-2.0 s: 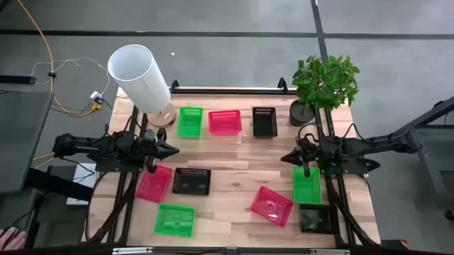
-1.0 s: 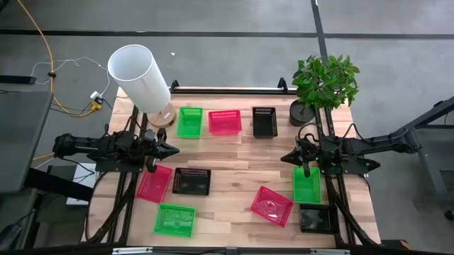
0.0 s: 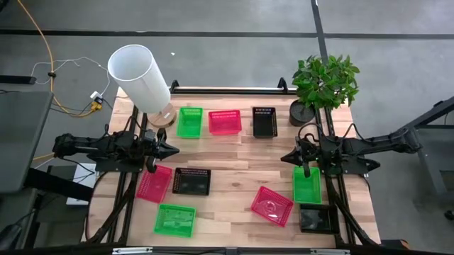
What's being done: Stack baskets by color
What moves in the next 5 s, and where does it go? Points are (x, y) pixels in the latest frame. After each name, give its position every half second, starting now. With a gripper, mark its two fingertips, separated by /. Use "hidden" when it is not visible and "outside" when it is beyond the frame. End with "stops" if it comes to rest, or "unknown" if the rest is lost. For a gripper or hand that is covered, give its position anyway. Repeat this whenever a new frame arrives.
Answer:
robot's right gripper: (281, 160)/(281, 160) (281, 160)/(281, 160) (281, 160)/(281, 160) (281, 160)/(281, 160) (281, 160)/(281, 160) (281, 146)/(281, 146) (273, 127)/(274, 126) (265, 129)/(271, 125) (271, 126)/(278, 123) (272, 124)/(279, 123) (273, 124)/(273, 124)

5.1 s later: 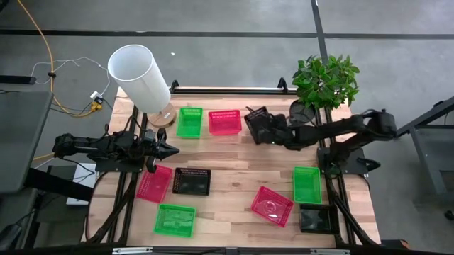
black plastic basket: (260, 125) (227, 166) (195, 185) (193, 187) (199, 185) (200, 182) stops
robot's right gripper: (269, 122)/(270, 122) (230, 155)/(230, 155) (192, 173)/(192, 173) (189, 171)/(189, 171) (199, 172)/(199, 172) (199, 170)/(199, 166) (201, 166)/(201, 157) (219, 163)/(218, 154) (245, 173)/(245, 165) (259, 183)/(260, 174) (273, 205)/(273, 196)

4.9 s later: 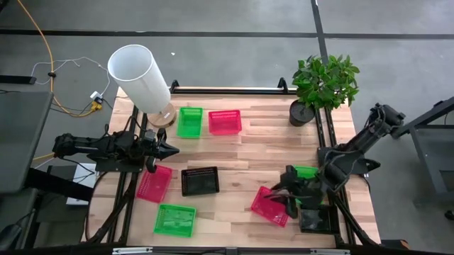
black plastic basket: (319, 219) (319, 219) (319, 219) (319, 219) (319, 219) (319, 219) (314, 216) (287, 198) (257, 186) (215, 193) (189, 195)
green plastic basket: (306, 185) (306, 185) (306, 185) (306, 185) (306, 185) (306, 185) (306, 184) (303, 178) (302, 173) stops
robot's right gripper: (271, 200)/(271, 191) (280, 216)/(280, 208) (284, 228)/(287, 220) (299, 227)/(307, 222) (296, 224)/(304, 220) (299, 219)/(307, 215) (302, 226)/(302, 226) (294, 228)/(294, 228) (239, 196)/(239, 196) (206, 202)/(206, 202) (210, 197)/(210, 197)

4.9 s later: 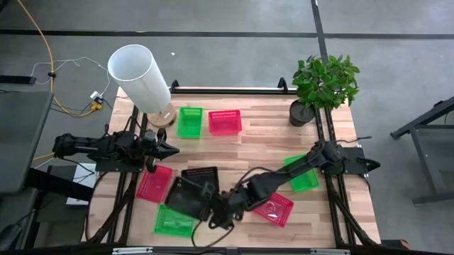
black plastic basket: (188, 198) (194, 183) (199, 181) (206, 179) stops
robot's right gripper: (208, 204)/(208, 204) (213, 178)/(213, 178) (216, 177)/(216, 177) (223, 179)/(223, 179) (224, 180)/(220, 179) (226, 169)/(219, 165) (242, 170)/(239, 162) (232, 177)/(232, 177) (216, 186)/(216, 186) (212, 183)/(212, 183) (214, 180)/(214, 180)

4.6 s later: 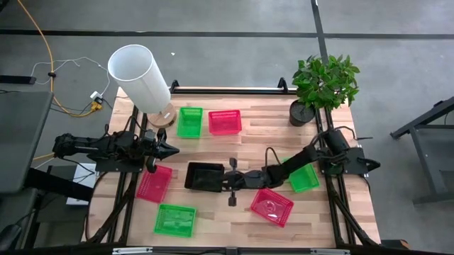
robot's left gripper: (179, 151)/(179, 151) (179, 151)/(179, 151) (179, 150)/(179, 150) (179, 145)/(179, 145) (179, 142)/(179, 142) (179, 143)/(179, 143) (178, 142)/(178, 143) (179, 156)/(175, 163) (176, 165)/(174, 174) (169, 167)/(168, 176) (166, 164)/(164, 173)
robot's right gripper: (212, 181)/(212, 181) (214, 180)/(214, 180) (236, 176)/(236, 176) (246, 162)/(246, 162) (237, 144)/(237, 144) (248, 145)/(248, 145) stops

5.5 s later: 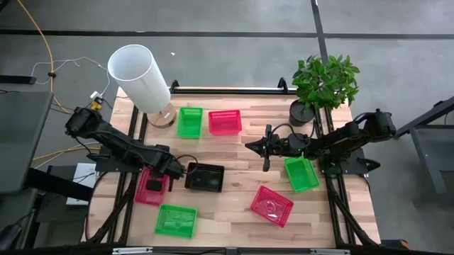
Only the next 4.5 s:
pink plastic basket: (152, 187) (167, 174) (199, 149) (218, 129) (224, 121) (226, 120) (223, 123) stops
green plastic basket: (176, 221) (190, 226) stops
robot's left gripper: (159, 170)/(159, 171) (167, 154)/(167, 154) (187, 124)/(187, 124) (208, 126)/(208, 126) (215, 113)/(215, 113) (212, 118)/(212, 118) (207, 120)/(207, 120) (207, 121)/(209, 121) (212, 114)/(217, 116) (213, 138)/(215, 144)

